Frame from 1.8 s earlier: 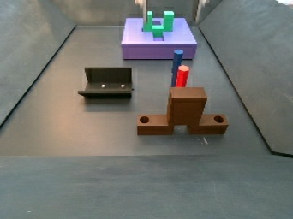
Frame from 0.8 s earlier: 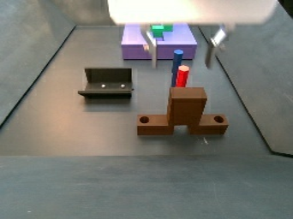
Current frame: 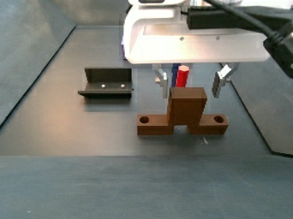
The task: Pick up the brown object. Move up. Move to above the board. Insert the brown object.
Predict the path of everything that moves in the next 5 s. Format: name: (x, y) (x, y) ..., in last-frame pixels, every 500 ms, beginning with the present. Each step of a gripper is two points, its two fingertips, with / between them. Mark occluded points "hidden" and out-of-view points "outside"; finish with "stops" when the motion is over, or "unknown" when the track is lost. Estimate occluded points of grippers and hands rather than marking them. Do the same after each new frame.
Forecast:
brown T-shaped block: (184, 113) (186, 114) (187, 113) (186, 110) (186, 112) (186, 110) (188, 86) (209, 15) hidden hidden hidden
gripper: (165, 93)/(211, 94) (165, 101)/(210, 101) (177, 103)/(197, 103) (176, 100)/(195, 100) (176, 102)/(196, 102) (175, 99)/(195, 100) (178, 66)/(201, 67) outside outside outside outside

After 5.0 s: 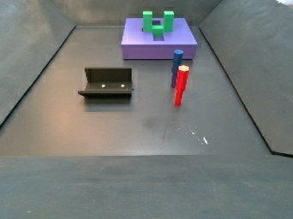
brown T-shaped block: hidden hidden hidden hidden hidden (168, 1) (160, 3) (159, 8) (157, 14) (159, 18) (160, 20)
gripper: outside outside outside outside outside outside outside outside outside (161, 1)/(161, 4) (161, 0)/(161, 3)

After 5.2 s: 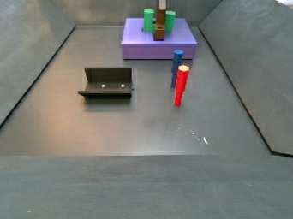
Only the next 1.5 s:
gripper: (161, 3)/(161, 6) (161, 3)/(161, 6) (156, 5)/(157, 8) (156, 8)/(157, 12)

